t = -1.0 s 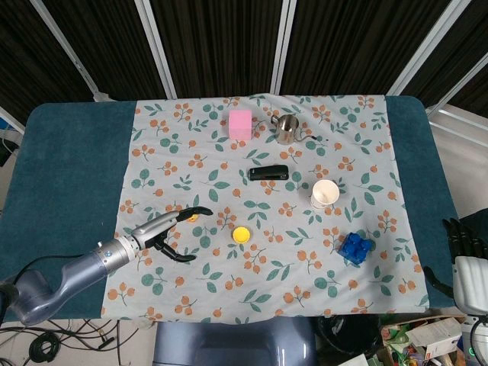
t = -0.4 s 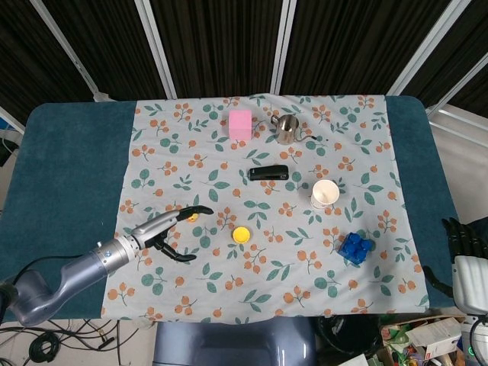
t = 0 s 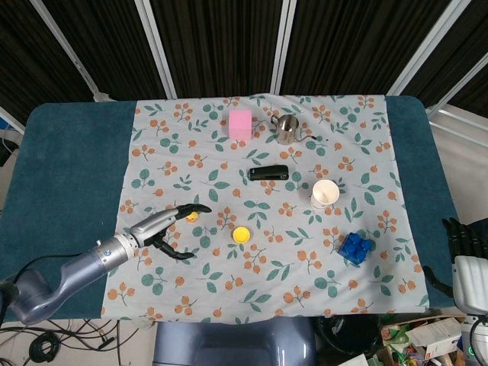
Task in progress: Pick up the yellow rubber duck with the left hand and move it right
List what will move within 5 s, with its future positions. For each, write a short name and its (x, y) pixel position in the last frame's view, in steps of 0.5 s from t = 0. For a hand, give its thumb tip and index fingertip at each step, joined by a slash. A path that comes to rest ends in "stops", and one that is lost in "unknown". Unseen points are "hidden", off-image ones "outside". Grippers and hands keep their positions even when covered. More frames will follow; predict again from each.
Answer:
yellow rubber duck: (191, 216) (191, 216) (191, 216) (191, 216) (191, 216) (191, 216) (191, 216) (201, 218) (223, 225) (237, 234) (241, 232)
left robot hand: (194, 255)/(211, 211) (178, 235)/(196, 195) (164, 214)/(179, 181) (179, 217)/(189, 195) (187, 221)/(195, 206) (190, 223)/(195, 210) (190, 223)/(194, 212) (199, 224)/(203, 214) (219, 232)/(225, 221) (233, 240)/(241, 230) (238, 238)/(246, 228)

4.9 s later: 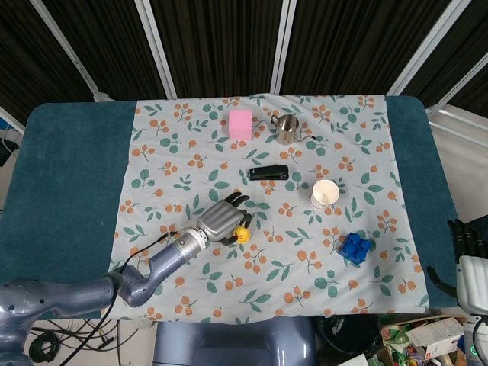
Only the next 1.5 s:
left robot hand: (237, 238)/(246, 228) (240, 240)/(249, 230) (237, 240)/(261, 210) (232, 226)/(257, 192)

